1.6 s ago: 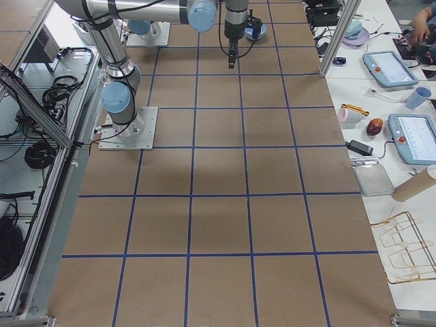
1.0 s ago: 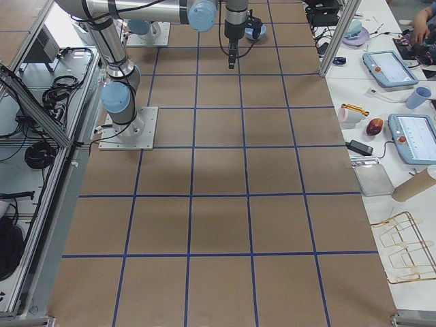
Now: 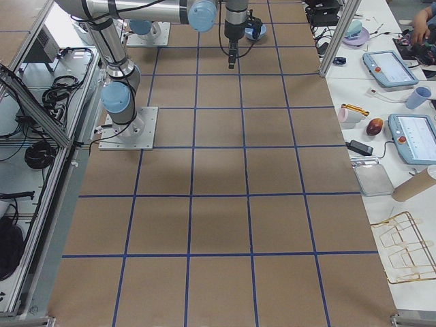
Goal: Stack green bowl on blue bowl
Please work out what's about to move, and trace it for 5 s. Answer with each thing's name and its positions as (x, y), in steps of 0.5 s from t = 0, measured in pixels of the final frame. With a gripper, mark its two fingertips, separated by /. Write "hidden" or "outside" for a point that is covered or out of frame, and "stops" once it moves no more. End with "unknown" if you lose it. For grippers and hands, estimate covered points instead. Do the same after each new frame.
robot's left gripper: outside outside outside outside outside outside outside outside/(201, 2) outside/(201, 4) (201, 2)/(201, 5) (201, 4)/(201, 5)

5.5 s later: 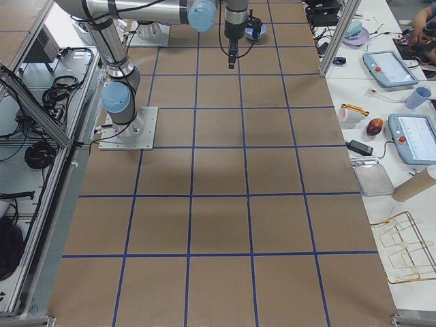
green bowl: hidden hidden hidden hidden hidden hidden hidden (259, 7) (259, 12) (258, 18) (258, 18)
robot's left gripper: (201, 3)/(201, 4) (201, 2)/(201, 3) outside outside outside outside (246, 0)/(246, 1) (249, 10)/(250, 10) (248, 16)/(248, 16) stops

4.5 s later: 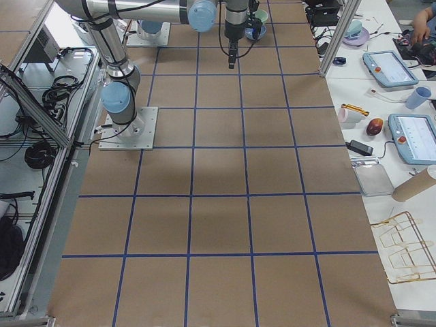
robot's left gripper: (247, 19)/(248, 19) (247, 19)/(247, 19) (247, 19)/(248, 19) (248, 19)/(249, 19) (248, 19)/(249, 20) (247, 14)/(252, 16) (248, 2)/(253, 7) outside outside outside outside

